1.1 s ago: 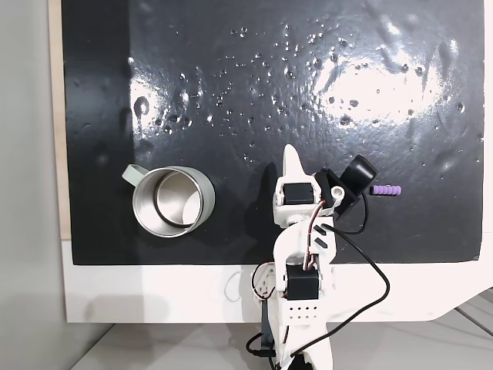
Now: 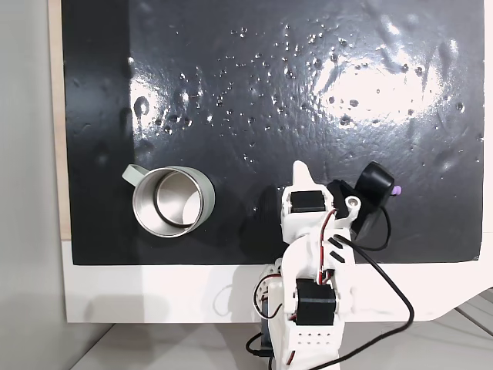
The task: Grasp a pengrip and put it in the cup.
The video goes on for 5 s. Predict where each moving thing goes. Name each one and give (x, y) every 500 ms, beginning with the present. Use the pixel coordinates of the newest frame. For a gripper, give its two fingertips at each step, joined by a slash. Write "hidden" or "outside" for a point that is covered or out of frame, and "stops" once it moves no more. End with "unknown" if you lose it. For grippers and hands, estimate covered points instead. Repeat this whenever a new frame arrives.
purple pen grip: (386, 190) (386, 190) (386, 190) (386, 190) (386, 190) (386, 190) (386, 190) (385, 189) (385, 195) (394, 194) (404, 176)
gripper: (304, 165)/(304, 165) (353, 190)/(358, 163) (391, 210)/(394, 178) (403, 218)/(404, 187) (401, 209)/(401, 180) (397, 204)/(397, 177) (392, 202)/(392, 177) (387, 195)/(386, 181) (384, 195)/(384, 193) (394, 200)/(394, 198) (413, 180)/(413, 178)

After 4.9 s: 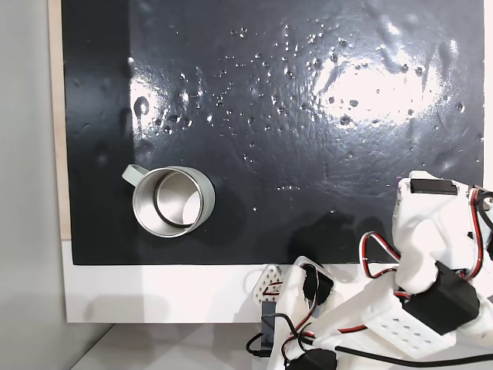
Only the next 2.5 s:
purple pen grip: (414, 183) (384, 162) hidden hidden hidden hidden
gripper: (416, 186)/(416, 184) (351, 153)/(350, 151) (238, 161)/(237, 159) (177, 198)/(176, 197) (164, 212)/(158, 209) (170, 206)/(114, 178)

